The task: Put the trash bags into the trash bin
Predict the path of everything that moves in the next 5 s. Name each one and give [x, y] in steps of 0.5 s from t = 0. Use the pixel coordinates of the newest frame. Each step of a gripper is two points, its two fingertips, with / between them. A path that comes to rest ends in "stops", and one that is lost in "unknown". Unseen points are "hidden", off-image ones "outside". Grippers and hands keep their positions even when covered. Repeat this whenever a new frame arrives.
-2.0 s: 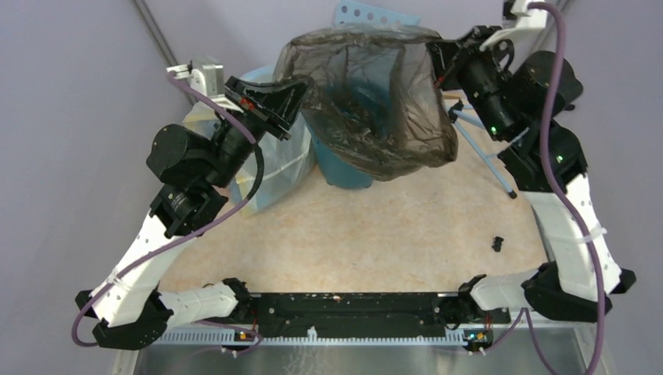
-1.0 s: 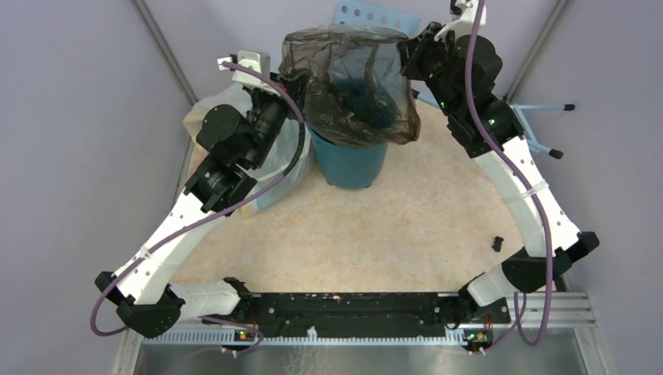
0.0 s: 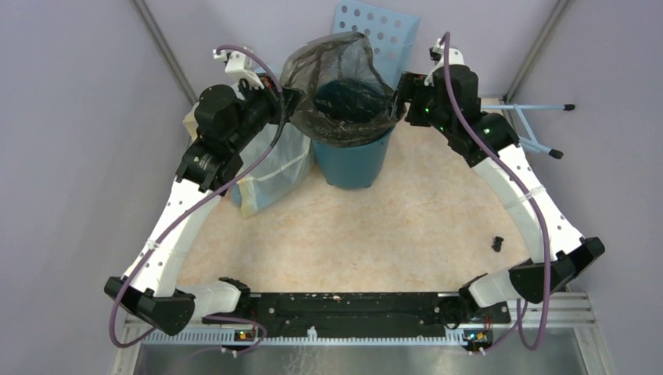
dark translucent trash bag: [343, 91] [341, 93] [349, 93] [354, 96] [352, 102] [349, 113] [350, 120] [350, 117] [351, 122] [355, 133] [370, 160]
teal trash bin: [351, 134] [351, 134] [351, 134] [351, 134] [351, 134] [351, 134] [351, 134] [351, 134] [351, 135] [355, 147] [370, 171]
robot's left gripper: [302, 91]/[302, 91] [301, 98]/[301, 98] [304, 108]/[304, 108] [324, 109]/[324, 109] [307, 116]/[307, 116] [302, 163]/[302, 163] [295, 147]/[303, 146] [295, 150]/[303, 148] [303, 149]/[307, 149] [308, 150]/[312, 150] [294, 172]/[315, 168]
robot's right gripper: [389, 104]/[416, 107] [385, 105]/[397, 108] [405, 107]/[405, 107] [406, 118]/[408, 119] [397, 126]/[402, 127] [407, 142]/[412, 144] [405, 117]/[424, 120] [394, 108]/[415, 112] [391, 120]/[404, 123] [400, 125]/[401, 125] [417, 158]/[418, 158]

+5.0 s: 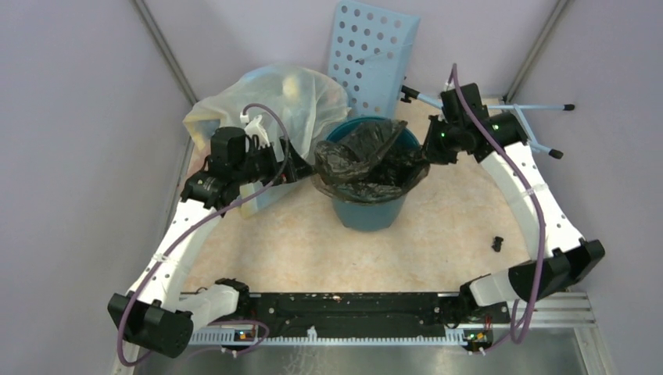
dark translucent trash bag: [371, 163] [371, 173] [372, 174] [373, 174] [379, 167] [384, 160] [386, 158] [385, 158] [379, 160] stops
robot's left gripper: [293, 174]/[314, 169] [296, 140]/[324, 152] [355, 138]/[381, 168] [361, 158]/[380, 183] [366, 169]/[366, 169] [340, 145]/[340, 145] [339, 129]/[339, 129] [341, 135]/[341, 135] [330, 132]/[330, 132] [326, 131]/[326, 131] [325, 130]/[325, 130]
robot's right gripper: [418, 159]/[419, 159] [411, 157]/[433, 162] [415, 152]/[432, 154] [420, 163]/[426, 163] [436, 160]/[436, 160] [452, 168]/[452, 168] [473, 168]/[475, 169] [443, 143]/[458, 142] [369, 161]/[379, 154] [347, 156]/[358, 146] [338, 155]/[342, 151]

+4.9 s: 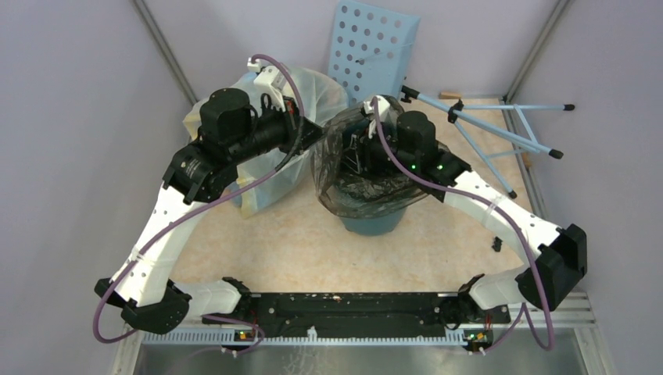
dark translucent trash bag: [376, 159] [367, 152] [359, 152] [361, 153] [362, 155] [360, 156] [360, 160] [362, 164] [367, 166] [372, 168] [375, 168]
robot's left gripper: [326, 130]/[326, 130] [320, 129]/[320, 129] [309, 126]/[309, 126] [305, 128]/[305, 128] [311, 135]/[311, 135] [308, 136]/[308, 136] [310, 142]/[310, 142] [314, 145]/[314, 145] [321, 145]/[321, 145] [323, 151]/[323, 151] [322, 152]/[322, 152]
robot's right gripper: [337, 155]/[345, 147] [358, 154]/[358, 153] [364, 167]/[365, 167] [368, 153]/[379, 145] [368, 188]/[377, 174] [362, 200]/[366, 193] [366, 200]/[366, 200] [381, 227]/[381, 227] [388, 220]/[399, 208] [392, 154]/[408, 145] [383, 144]/[396, 140]

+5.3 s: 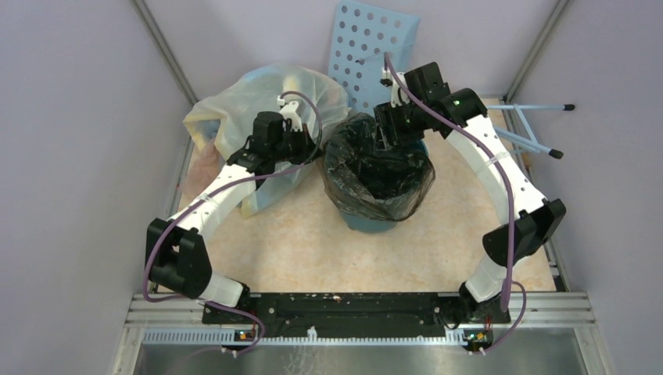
robot's right gripper: [377, 147]/[394, 141] [382, 147]/[400, 141] [383, 146]/[399, 142] [395, 127]/[395, 127] [417, 114]/[418, 114] [410, 136]/[411, 136] [420, 139]/[424, 140] [427, 144]/[439, 147] [418, 161]/[429, 167] [426, 163]/[428, 164] [429, 164]/[431, 165]

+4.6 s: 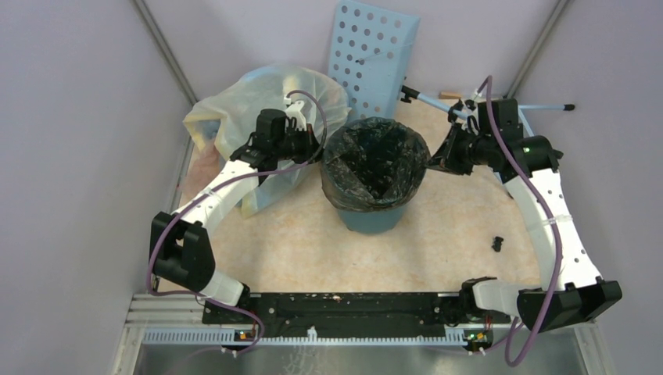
robot's right gripper: [427, 164]/[428, 165] [426, 163]/[434, 166] [425, 155]/[436, 158] [425, 152]/[439, 163] [426, 147]/[433, 155] [429, 148]/[433, 158] [428, 151]/[428, 151] [435, 159]/[435, 159] [426, 172]/[426, 173] [430, 178]/[430, 178] [440, 161]/[450, 168]

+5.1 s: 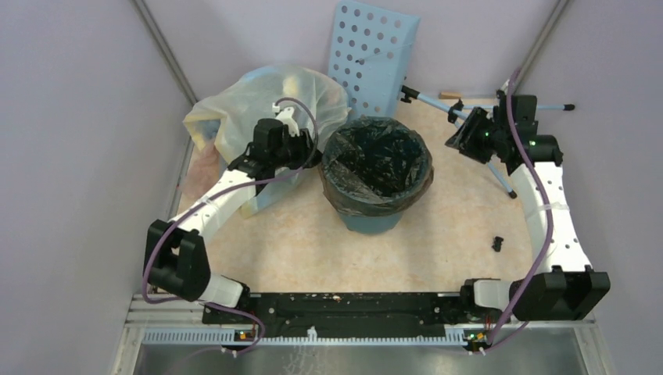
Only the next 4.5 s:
dark translucent trash bag: [376, 167] [375, 168] [375, 168] [373, 168] [375, 169] [379, 179] [387, 187] stops
teal trash bin: [374, 176] [374, 176] [374, 176] [374, 176] [374, 176] [379, 187] [383, 194] stops
robot's left gripper: [313, 157]/[323, 156] [290, 161]/[314, 153] [298, 179]/[319, 166] [319, 187]/[320, 186] [325, 184]/[326, 183] [333, 184]/[335, 183] [333, 184]/[334, 183] [309, 196]/[319, 186] [319, 196]/[324, 188] [327, 188]/[327, 188]
robot's right gripper: [447, 143]/[459, 150] [390, 138]/[390, 138] [372, 174]/[372, 174] [353, 189]/[354, 189] [377, 183]/[377, 183] [348, 194]/[349, 194] [389, 187]/[389, 187] [385, 187]/[386, 187] [382, 209]/[382, 209] [385, 224]/[385, 224]

